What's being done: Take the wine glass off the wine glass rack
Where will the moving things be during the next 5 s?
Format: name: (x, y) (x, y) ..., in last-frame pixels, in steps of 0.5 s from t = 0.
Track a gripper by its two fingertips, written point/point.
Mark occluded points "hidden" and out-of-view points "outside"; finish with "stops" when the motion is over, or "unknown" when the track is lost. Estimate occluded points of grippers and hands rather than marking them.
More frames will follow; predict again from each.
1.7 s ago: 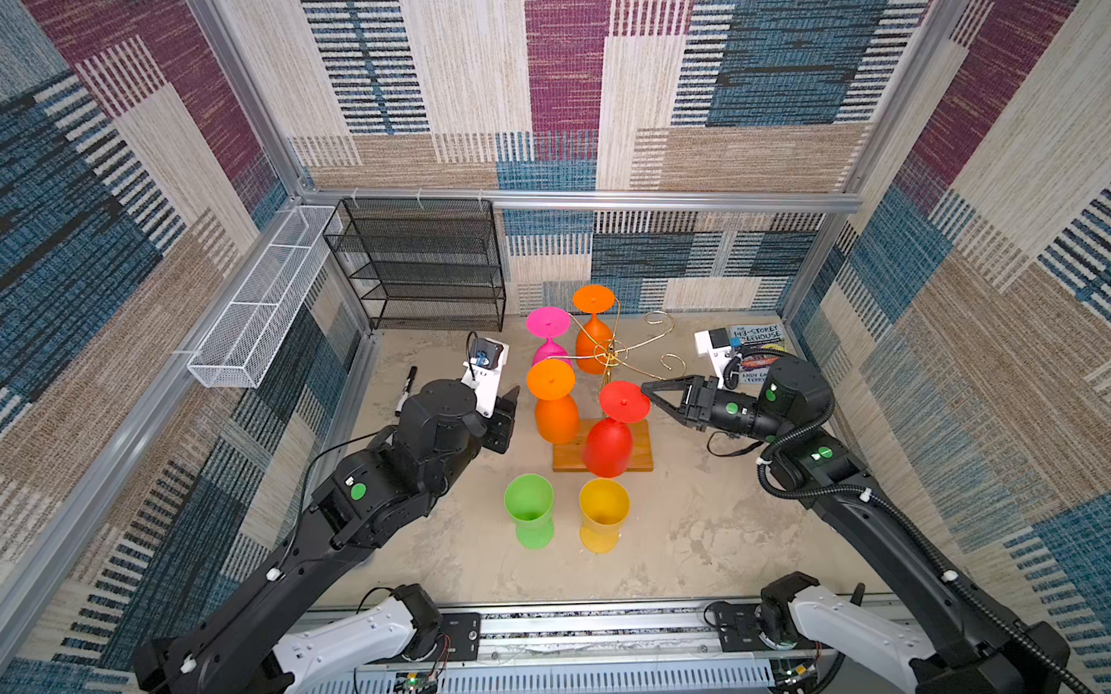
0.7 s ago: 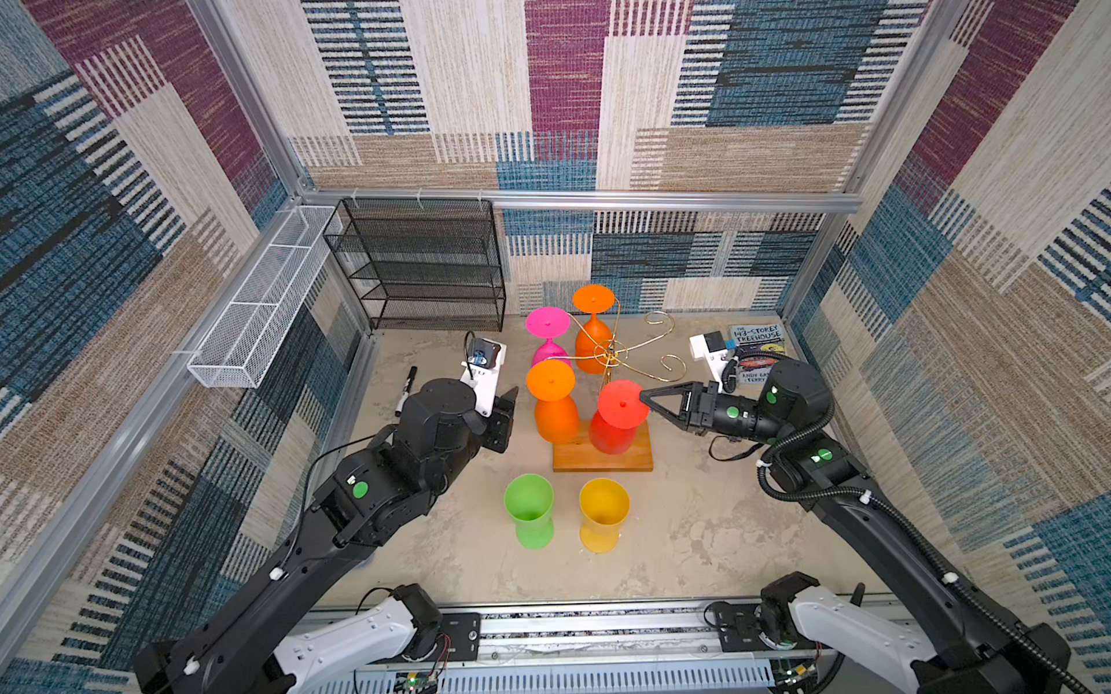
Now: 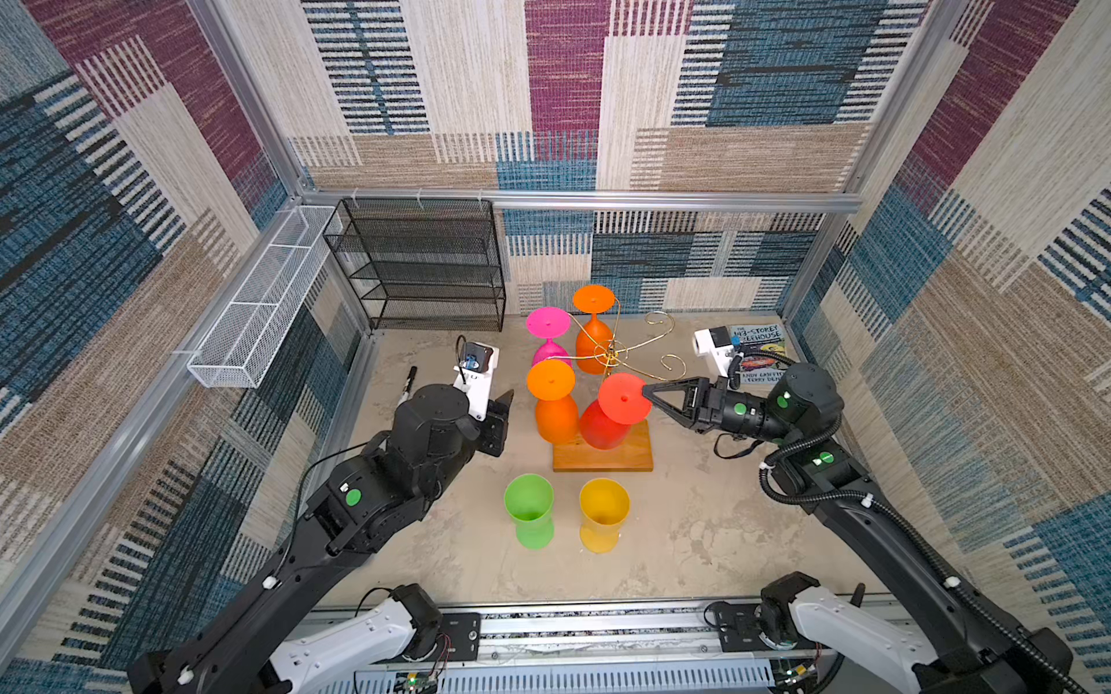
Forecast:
red wine glass: (613, 411) (612, 407) (611, 403) (620, 408) (616, 409) (612, 404) (621, 402) (630, 404) (637, 403) (649, 400) (682, 411)
robot's right gripper: (643, 392)/(643, 392) (642, 388)/(642, 388) (638, 374)/(638, 375) (644, 383)/(645, 384) (638, 386)/(639, 386) (630, 376)/(630, 377) (642, 372)/(643, 373) (650, 378)/(650, 379) (658, 379)/(658, 380) (671, 378)/(671, 378) (708, 391)/(708, 392)

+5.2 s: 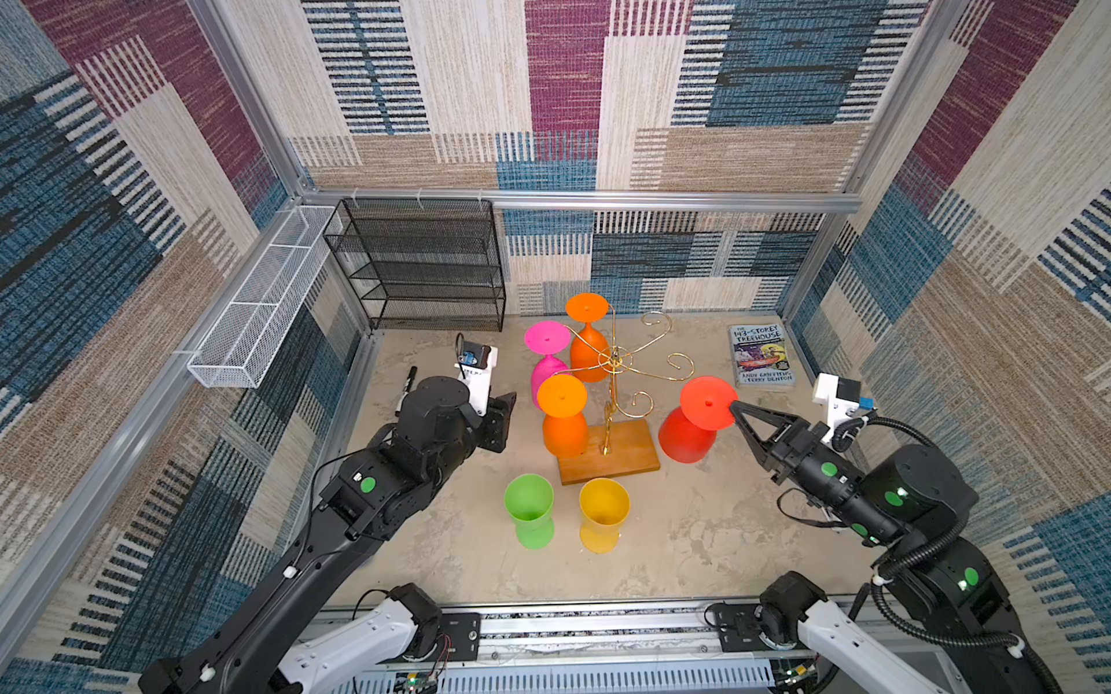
red wine glass: (696, 420) (734, 399) (692, 329) (636, 319) (622, 323) (614, 327) (602, 321) (562, 302) (479, 337) (469, 446) (486, 465)
robot's left gripper: (491, 389)/(515, 396) (511, 377)/(534, 385) (557, 337)/(571, 350) (574, 308)/(570, 322) (572, 315)/(567, 333) (567, 325)/(564, 334) (562, 332)/(561, 333) (542, 340)/(541, 342) (435, 328)/(438, 328) (474, 440)/(476, 441) (496, 457)/(498, 457)
robot's right gripper: (730, 405)/(730, 406) (780, 398)/(780, 398) (746, 334)/(745, 333) (700, 330)/(699, 330) (684, 328)/(682, 327) (695, 331)/(693, 331) (695, 325)/(679, 325) (752, 316)/(724, 310) (738, 316)/(757, 324) (718, 342)/(741, 352) (708, 344)/(731, 355)

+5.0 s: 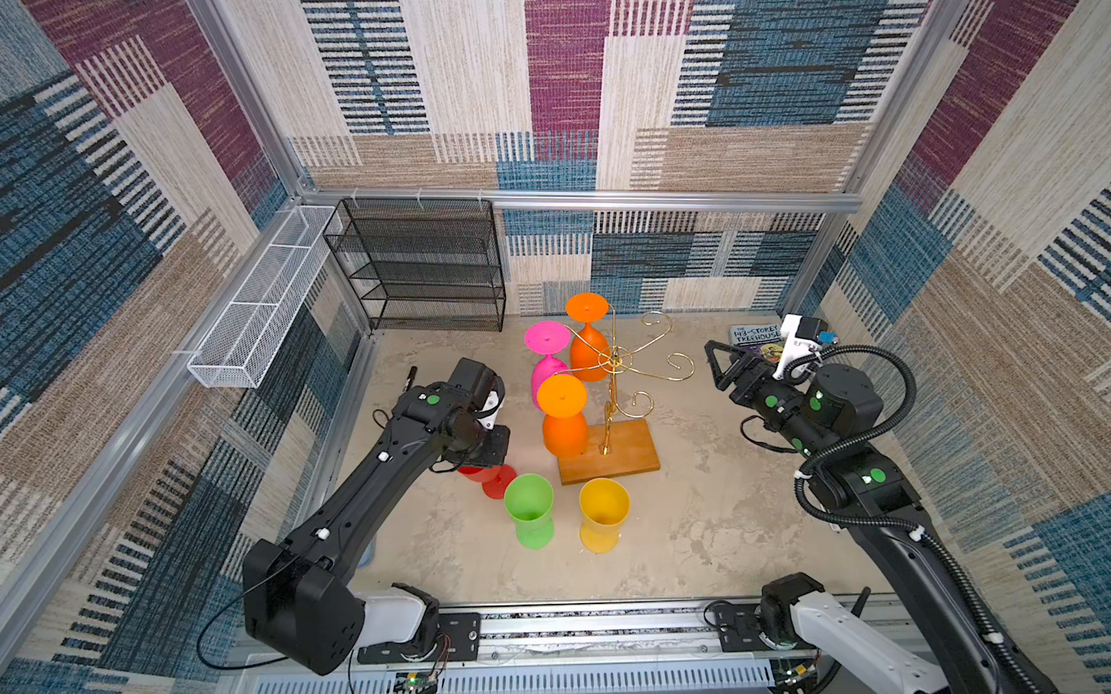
robot's left gripper: (496, 457)/(498, 457) (502, 451)/(504, 451) (495, 441)/(513, 442) (446, 414)/(473, 412) (529, 409)/(541, 398) (549, 401)/(554, 391) (552, 401)/(556, 393) (552, 403)/(555, 396) (555, 401)/(555, 400) (553, 396)/(554, 395) (547, 393)/(547, 392)

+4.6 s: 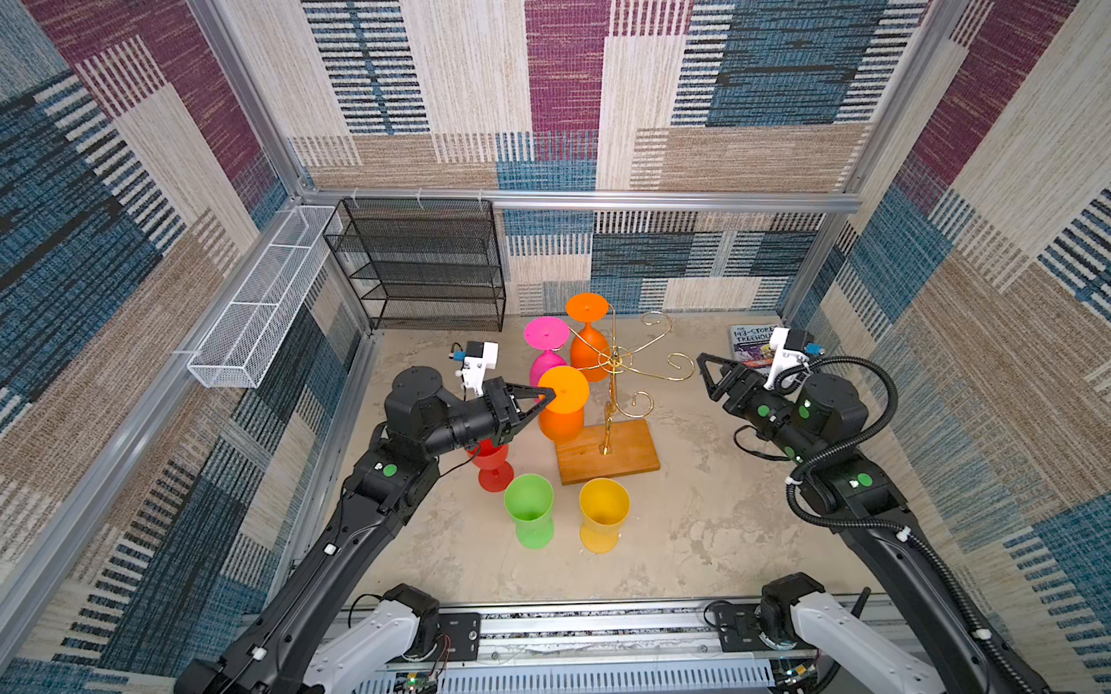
light orange wine glass: (562, 403) (560, 395) (558, 388) (566, 392) (580, 403) (594, 415) (594, 409) (613, 363) (649, 308) stops
robot's left gripper: (553, 394)/(553, 393) (547, 392)/(547, 390) (549, 378)/(550, 377) (554, 372)/(555, 371) (572, 381)/(573, 380) (582, 405)/(583, 404) (575, 406)/(576, 406) (582, 365)/(582, 365) (603, 305)/(602, 304) (600, 309)/(599, 309) (605, 315)/(603, 314)
robot's right gripper: (700, 357)/(721, 368) (704, 358)/(726, 368) (707, 358)/(729, 369) (707, 359)/(730, 370) (711, 358)/(735, 370) (710, 361)/(734, 373) (704, 361)/(727, 373) (701, 367)/(713, 365) (706, 375)/(706, 352) (702, 351)/(702, 327) (690, 347)/(689, 326)

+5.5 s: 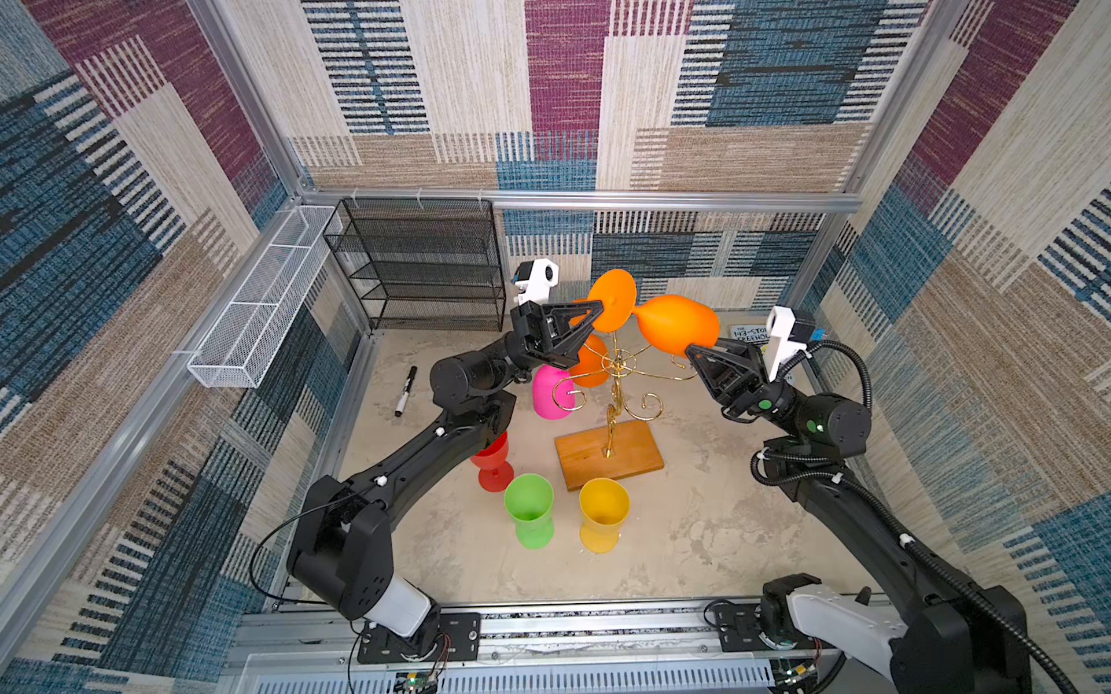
light orange wine glass: (660, 318) (677, 319) (737, 299) (780, 326) (743, 428) (697, 490) (686, 499) (678, 498) stops
robot's left gripper: (604, 308)/(602, 307) (609, 300)/(601, 294) (618, 309)/(597, 295) (597, 308)/(587, 300) (543, 331)/(554, 340) (537, 342)/(554, 351) (537, 341)/(554, 350) (537, 342)/(554, 351) (538, 346)/(555, 353) (526, 341)/(542, 344) (507, 336)/(508, 319)
robot's right gripper: (688, 349)/(688, 339) (692, 358)/(692, 356) (740, 314)/(741, 313) (786, 336)/(787, 337) (739, 430)/(741, 430) (689, 486)/(691, 486) (673, 500)/(674, 500) (662, 496)/(667, 496) (652, 494)/(669, 493) (658, 484)/(676, 484) (713, 452)/(735, 459)

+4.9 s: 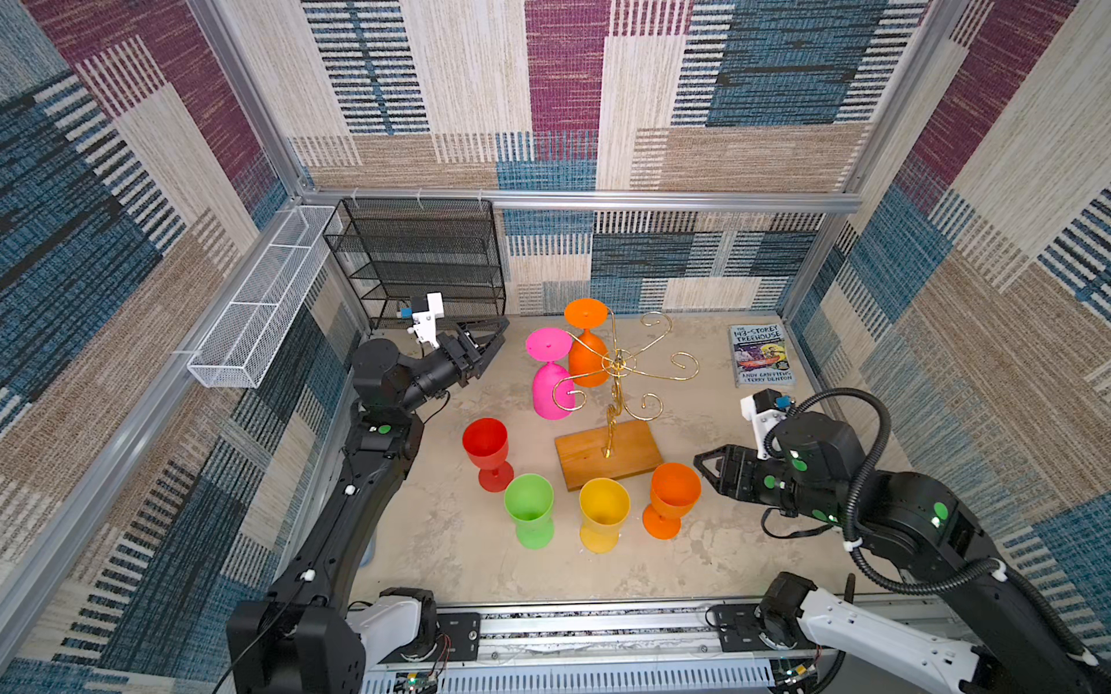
pink wine glass: (552, 373) (552, 373) (552, 373) (552, 373) (555, 365) (559, 354) (568, 352) (568, 360) (569, 364) (581, 335) (593, 307)
robot's left gripper: (504, 337)/(507, 321) (515, 339)/(515, 322) (534, 352)/(536, 338) (537, 349)/(538, 342) (535, 344)/(536, 343) (538, 337)/(538, 336) (556, 338)/(557, 337) (556, 347)/(557, 346) (545, 363)/(546, 362) (485, 351)/(486, 351) (516, 302)/(515, 302)
robot's right gripper: (696, 460)/(717, 464) (724, 438)/(747, 448) (721, 425)/(744, 436) (718, 426)/(742, 436) (717, 428)/(741, 438) (720, 432)/(744, 441) (721, 434)/(745, 443) (720, 434)/(744, 443) (717, 431)/(741, 440) (719, 419)/(740, 425) (672, 359)/(696, 352)

